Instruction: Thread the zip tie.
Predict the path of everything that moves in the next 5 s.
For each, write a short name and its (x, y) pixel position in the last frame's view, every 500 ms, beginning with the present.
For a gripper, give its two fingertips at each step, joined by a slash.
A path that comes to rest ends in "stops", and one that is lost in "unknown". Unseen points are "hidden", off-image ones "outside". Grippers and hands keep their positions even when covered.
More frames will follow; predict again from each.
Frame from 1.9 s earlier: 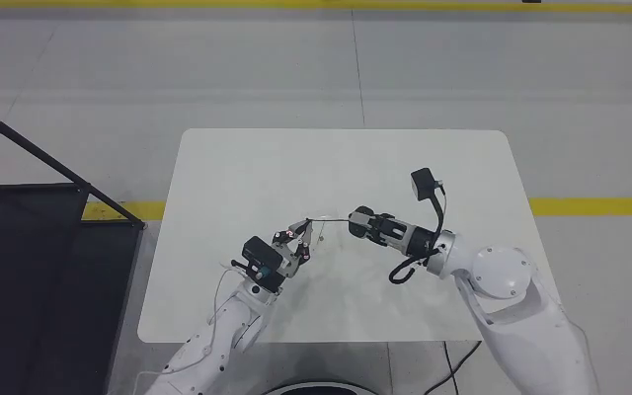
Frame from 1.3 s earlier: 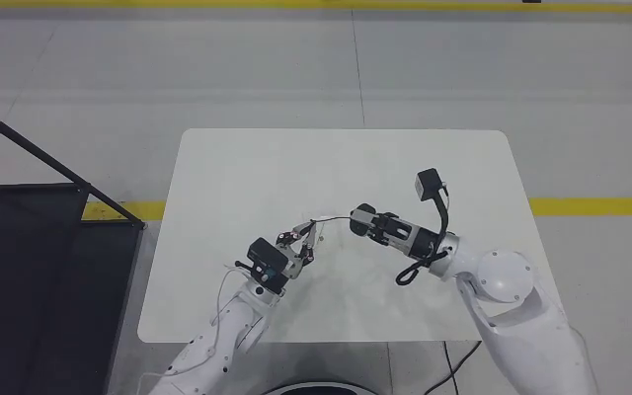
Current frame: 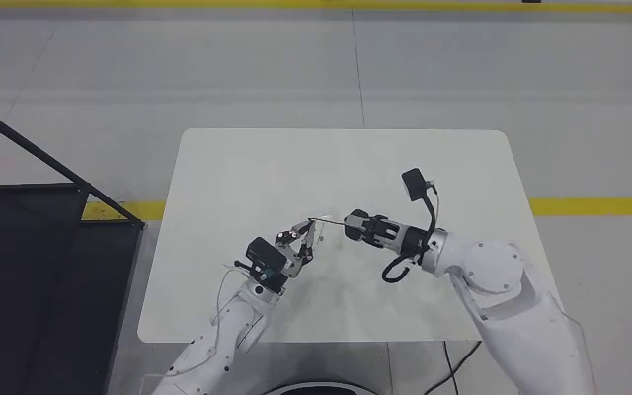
robot's left gripper: (313, 219)/(314, 220) (312, 218)/(313, 219) (312, 217)/(312, 218) (312, 219)/(313, 219) (315, 221)/(316, 222) (319, 223)/(319, 223) (324, 225)/(324, 226) (324, 227)/(324, 227) (317, 220)/(317, 220) stops
robot's right gripper: (344, 219)/(344, 219) (345, 218)/(345, 218) (347, 219)/(347, 219) (347, 218)/(347, 218) (344, 225)/(344, 225) (344, 226)/(344, 227) (345, 227)/(345, 227) (342, 226)/(342, 226) (344, 226)/(348, 229) (344, 223)/(358, 236) (331, 227)/(340, 234)

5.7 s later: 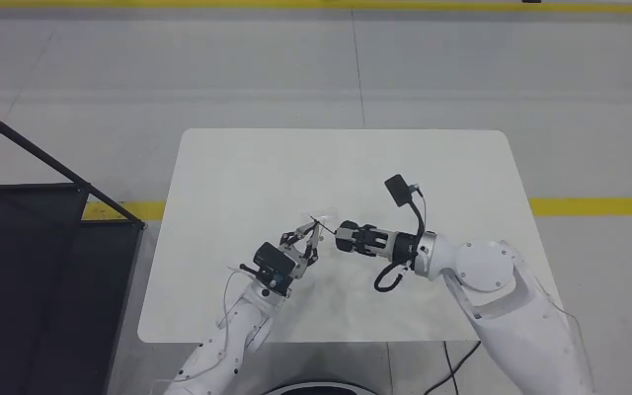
black zip tie: (327, 228) (329, 230) (330, 231) (330, 232) (329, 232) (321, 224) (318, 220) (316, 216) stops
robot's left gripper: (318, 220)/(318, 220) (322, 222)/(323, 222) (324, 224)/(324, 224) (323, 225)/(323, 226) (321, 224)/(321, 224) (318, 218)/(319, 219) (315, 215)/(316, 215) (308, 206)/(308, 206) stops
robot's right gripper: (334, 232)/(334, 232) (334, 232)/(335, 232) (336, 233)/(336, 233) (336, 234)/(336, 234) (334, 233)/(343, 238) (359, 219)/(369, 232) (368, 220)/(378, 233) (333, 237)/(346, 237) (321, 226)/(329, 228) (322, 228)/(325, 229) (324, 229)/(324, 229)

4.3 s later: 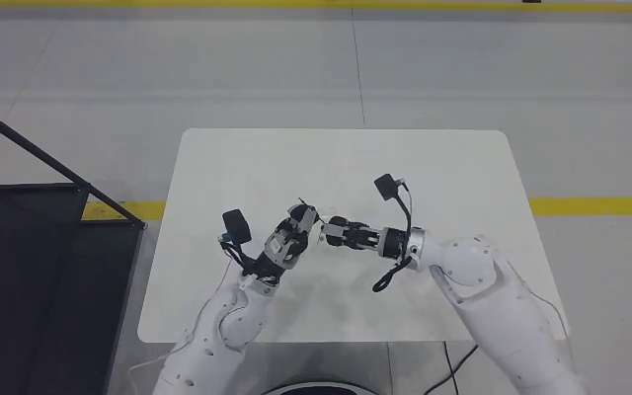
black zip tie: (314, 213) (315, 213) (315, 214) (318, 211) (320, 199) (324, 200) (325, 218) (317, 226) (316, 227) (315, 219) (322, 214)
robot's left gripper: (312, 206)/(313, 206) (312, 206)/(313, 206) (313, 207)/(313, 207) (314, 209)/(321, 216) (312, 216)/(321, 227) (291, 223)/(298, 246) (288, 223)/(297, 256) (317, 234)/(292, 243) (319, 238)/(278, 229) (314, 225)/(298, 236) (313, 220)/(321, 241)
robot's right gripper: (321, 227)/(326, 228) (323, 229)/(324, 229) (325, 230)/(325, 230) (329, 227)/(330, 227) (337, 222)/(337, 222) (347, 223)/(347, 224) (357, 239)/(356, 239) (349, 249)/(349, 249) (350, 246)/(350, 247) (348, 242)/(348, 242) (359, 234)/(358, 235)

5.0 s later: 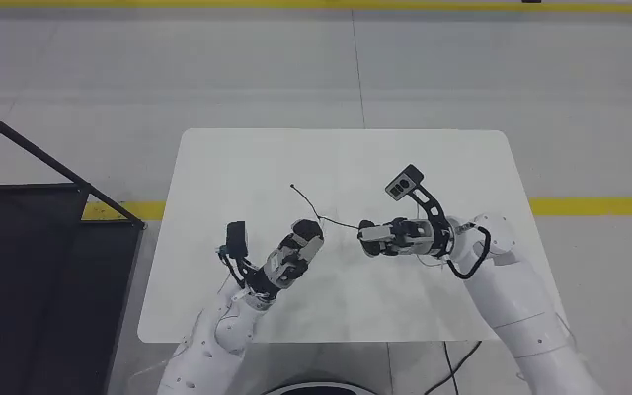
black zip tie: (322, 214) (320, 206) (315, 207) (312, 211) (310, 215) (310, 215) (314, 208) (310, 213) (308, 215) (310, 214) (327, 223)
robot's left gripper: (313, 220)/(321, 241) (299, 220)/(337, 271) (278, 225)/(331, 259) (281, 219)/(309, 230) (293, 215)/(319, 226) (297, 216)/(320, 226) (294, 219)/(314, 227) (296, 215)/(319, 224) (299, 213)/(319, 221) (308, 216)/(310, 217) (321, 224)/(322, 224)
robot's right gripper: (359, 234)/(358, 235) (354, 226)/(354, 227) (349, 227)/(349, 227) (347, 231)/(347, 231) (347, 234)/(347, 234) (348, 233)/(348, 234) (349, 229)/(349, 230) (346, 232)/(346, 232) (345, 234)/(345, 234) (345, 235)/(344, 235) (355, 227)/(355, 228)

